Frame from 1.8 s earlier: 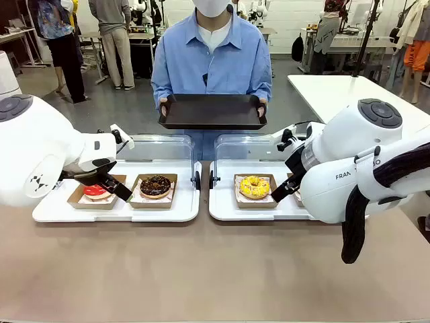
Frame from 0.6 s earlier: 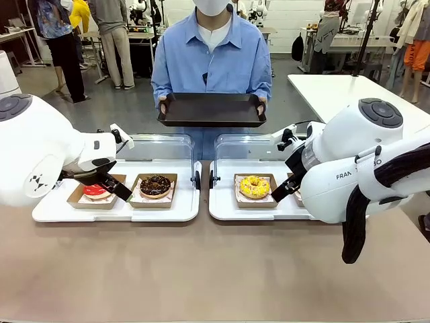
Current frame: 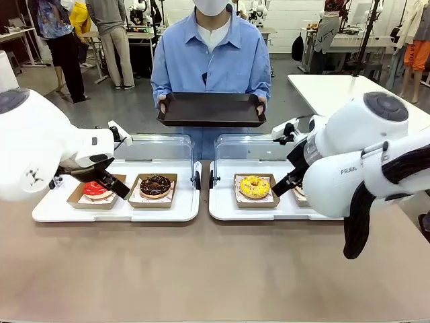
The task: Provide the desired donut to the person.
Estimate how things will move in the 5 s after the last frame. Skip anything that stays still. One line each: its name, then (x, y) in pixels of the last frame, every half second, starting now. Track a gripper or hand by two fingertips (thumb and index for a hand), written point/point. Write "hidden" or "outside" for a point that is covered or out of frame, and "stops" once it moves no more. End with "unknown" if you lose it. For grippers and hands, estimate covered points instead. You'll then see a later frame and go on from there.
black serving tray: (212, 110) (211, 109) (210, 108) (211, 108) (211, 108) (210, 108) (209, 107) (210, 106) (214, 104) (217, 102) (219, 100)
hand on the left: (165, 98)/(164, 112) (165, 96)/(163, 112) (164, 95)/(163, 110) (164, 95)/(163, 110) (165, 95)/(164, 110) (165, 95)/(163, 110) (164, 95)/(162, 109) (158, 93)/(157, 107) (135, 92)/(133, 106) (111, 90)/(110, 105) (96, 99)/(91, 116)
hand on the right: (259, 99)/(259, 114) (259, 98)/(259, 113) (258, 97)/(258, 112) (258, 97)/(259, 112) (259, 96)/(259, 112) (258, 96)/(259, 112) (258, 96)/(259, 112) (258, 95)/(259, 111) (259, 94)/(262, 109) (261, 93)/(265, 107) (262, 91)/(266, 105)
robot's left gripper: (127, 197)/(105, 182) (103, 162)/(79, 148) (95, 139)/(69, 124) (95, 141)/(70, 126) (92, 132)/(75, 120) (67, 124)/(67, 114) (21, 122)/(36, 116) (21, 127)/(35, 120) (13, 127)/(26, 118) stops
robot's right gripper: (298, 178)/(275, 193) (326, 145)/(300, 159) (339, 126)/(312, 140) (339, 127)/(312, 141) (351, 112)/(333, 127) (386, 120)/(386, 133) (410, 129)/(417, 144) (427, 127)/outside stops

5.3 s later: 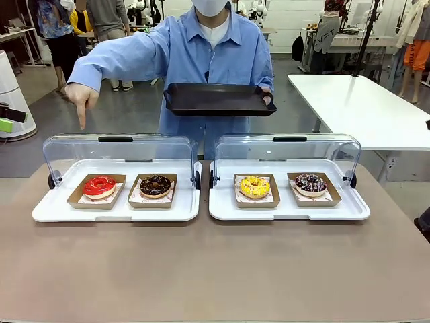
black serving tray: (220, 100) (213, 100) (210, 102) (211, 103) (213, 103) stops
hand on the right: (262, 90)/(267, 104) (257, 90)/(261, 105) (255, 92)/(258, 106) (256, 93)/(260, 108) stops
robot's left gripper: (12, 129)/(26, 119) (12, 129)/(26, 119) (26, 143)/(38, 127) (45, 187)/(62, 165) (51, 208)/(67, 185) (55, 213)/(70, 190) (55, 213)/(71, 190) (59, 218)/(75, 196) (62, 218)/(77, 196) (64, 216)/(79, 194) (69, 214)/(78, 200)

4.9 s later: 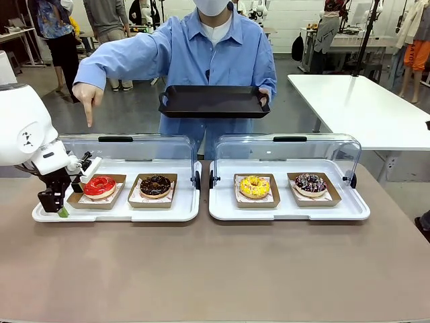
red glazed donut in a cardboard box: (97, 191) (97, 191) (97, 191) (97, 192) (88, 189) (66, 173) (60, 155) (61, 155) (61, 154) (61, 150) (63, 126)
black serving tray: (214, 102) (216, 102) (216, 102) (216, 102) (216, 104) (215, 106) (211, 107) (208, 111) (205, 116) (202, 119) (200, 120)
hand on the left: (97, 105)/(90, 127) (97, 106)/(90, 127) (100, 105)/(94, 123) (102, 104)/(97, 118) (132, 96)/(125, 104) (164, 94)/(164, 108) (165, 97)/(161, 110) (160, 100)/(153, 114) (154, 103)/(146, 118) (149, 106)/(140, 122) (148, 107)/(138, 123)
hand on the right: (259, 90)/(262, 106) (260, 90)/(263, 106) (260, 90)/(264, 106) (261, 91)/(264, 106) (261, 93)/(265, 108) (260, 95)/(264, 111) (259, 96)/(262, 112) (259, 99)/(264, 116) (259, 102)/(265, 120) (259, 105)/(266, 124) (257, 106)/(265, 125)
robot's left gripper: (66, 216)/(79, 196) (71, 213)/(80, 199) (75, 209)/(77, 206) (75, 207)/(75, 207) (61, 200)/(62, 200) (25, 186)/(25, 185) (19, 167)/(19, 166) (21, 167)/(22, 167) (21, 167)/(22, 166) (21, 167)/(22, 166) (16, 137)/(17, 137)

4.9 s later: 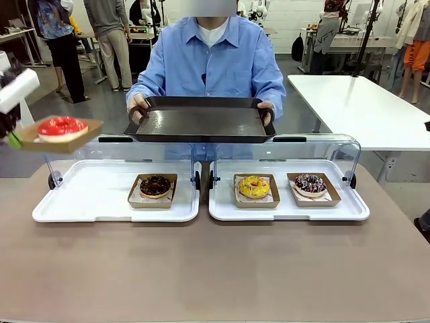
red glazed donut in a cardboard box: (59, 133) (77, 96) (136, 93) (156, 93) (161, 104) (163, 111) (161, 113) (159, 113) (158, 113) stops
black serving tray: (200, 120) (201, 119) (199, 120) (198, 120) (197, 119) (196, 119) (196, 119) (194, 119) (192, 118) (192, 116) (192, 114)
hand on the left: (148, 107)/(138, 123) (148, 106)/(138, 122) (145, 107)/(137, 123) (144, 107)/(135, 123) (142, 107)/(134, 123) (141, 107)/(134, 123) (141, 106)/(134, 122) (139, 106)/(132, 122) (138, 105)/(131, 121) (136, 102)/(131, 119) (134, 100)/(130, 118)
hand on the right: (257, 106)/(265, 125) (258, 105)/(265, 124) (257, 106)/(264, 125) (256, 105)/(262, 125) (255, 105)/(261, 124) (254, 104)/(260, 123) (253, 104)/(260, 123) (251, 103)/(258, 123) (250, 102)/(256, 121) (249, 100)/(255, 119) (248, 98)/(255, 117)
robot's left gripper: (19, 149)/(19, 148) (43, 105)/(43, 105) (113, 101)/(114, 101) (138, 102)/(139, 102) (146, 115)/(146, 114) (141, 119)/(144, 114) (139, 121)/(146, 108) (137, 121)/(145, 107) (135, 121)/(145, 104) (99, 117)/(116, 98) (32, 151)/(59, 126)

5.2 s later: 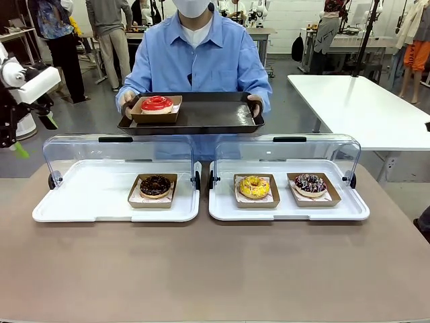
red glazed donut in a cardboard box: (157, 109) (167, 104) (175, 107) (175, 106) (176, 106) (175, 106) (174, 107) (174, 105) (171, 104) (169, 103) (165, 105)
black serving tray: (191, 114) (200, 108) (204, 110) (204, 110) (204, 110) (203, 110) (201, 111) (200, 109) (196, 108) (195, 107) (191, 108)
hand on the left: (133, 99)/(130, 118) (146, 94)/(143, 111) (161, 99)/(154, 113) (164, 96)/(155, 112) (164, 98)/(156, 113) (163, 98)/(155, 113) (162, 99)/(154, 113) (160, 97)/(153, 110) (158, 97)/(150, 110) (157, 96)/(148, 108) (153, 97)/(144, 110)
hand on the right: (248, 98)/(255, 116) (249, 95)/(257, 109) (247, 100)/(254, 112) (246, 101)/(253, 113) (247, 102)/(253, 113) (246, 102)/(253, 114) (250, 96)/(254, 109) (261, 77)/(262, 85) (250, 103)/(253, 117) (253, 111)/(253, 132) (250, 112)/(250, 133)
robot's left gripper: (26, 156)/(53, 131) (27, 157)/(54, 131) (28, 156)/(54, 130) (21, 144)/(36, 123) (7, 150)/(23, 128) (2, 157)/(19, 136) stops

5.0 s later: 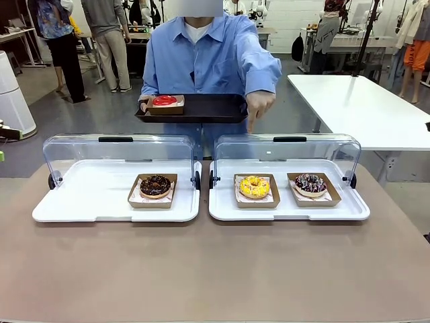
red glazed donut in a cardboard box: (165, 105) (165, 106) (167, 107) (171, 106) stops
black serving tray: (191, 108) (192, 111) (193, 112) (197, 110) stops
hand on the left: (153, 97)/(144, 110) (152, 98)/(144, 112) (154, 99)/(146, 113) (158, 98)/(150, 112) stops
robot's right gripper: (428, 128)/outside (426, 129)/outside (373, 115)/(382, 137) (314, 143)/(324, 166) (299, 163)/(307, 185) (298, 161)/(306, 184) (299, 161)/(306, 183) (289, 167)/(294, 190) (272, 187)/(275, 207) (272, 185)/(275, 206) (271, 189)/(277, 211)

